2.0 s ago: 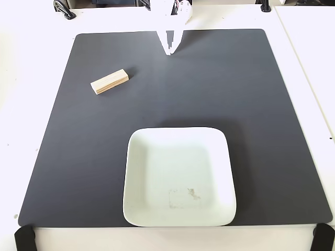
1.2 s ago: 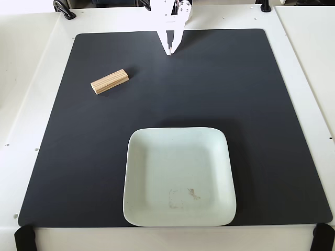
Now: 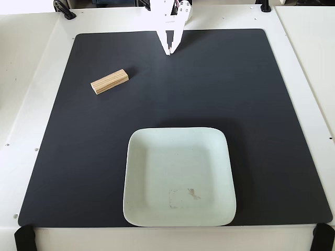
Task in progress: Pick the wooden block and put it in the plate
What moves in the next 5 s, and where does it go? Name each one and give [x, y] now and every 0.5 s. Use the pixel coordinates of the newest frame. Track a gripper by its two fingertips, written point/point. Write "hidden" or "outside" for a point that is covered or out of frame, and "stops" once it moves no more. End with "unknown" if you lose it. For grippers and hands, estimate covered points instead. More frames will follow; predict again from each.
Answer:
wooden block: [109, 82] [109, 82] [109, 82] [109, 82] [109, 82] [110, 81] [110, 81] [110, 81] [109, 81] [109, 82] [116, 72]
white robot gripper: [168, 54]/[172, 53] [160, 43]/[164, 42] [134, 18]/[139, 18] [124, 43]/[132, 49] [113, 68]/[126, 80] [108, 78]/[122, 93] [106, 77]/[120, 93] [103, 77]/[118, 93] [102, 78]/[115, 92] [102, 79]/[112, 91] [108, 71]/[122, 79]

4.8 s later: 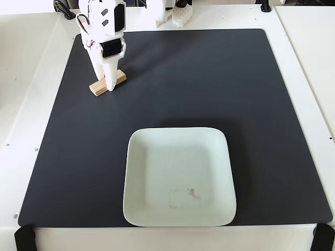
wooden block: [108, 83] [129, 57] [172, 94] [175, 131] [177, 169] [178, 184] stops
white robot gripper: [102, 81]/[110, 90] [118, 56]/[138, 63] [162, 98]/[184, 98] [165, 124]/[205, 118] [168, 150]/[225, 139] [172, 136]/[222, 125] [177, 95]/[205, 89] [182, 54]/[187, 52] [173, 51]/[177, 50] [170, 55]/[174, 54] [169, 54]/[173, 53]

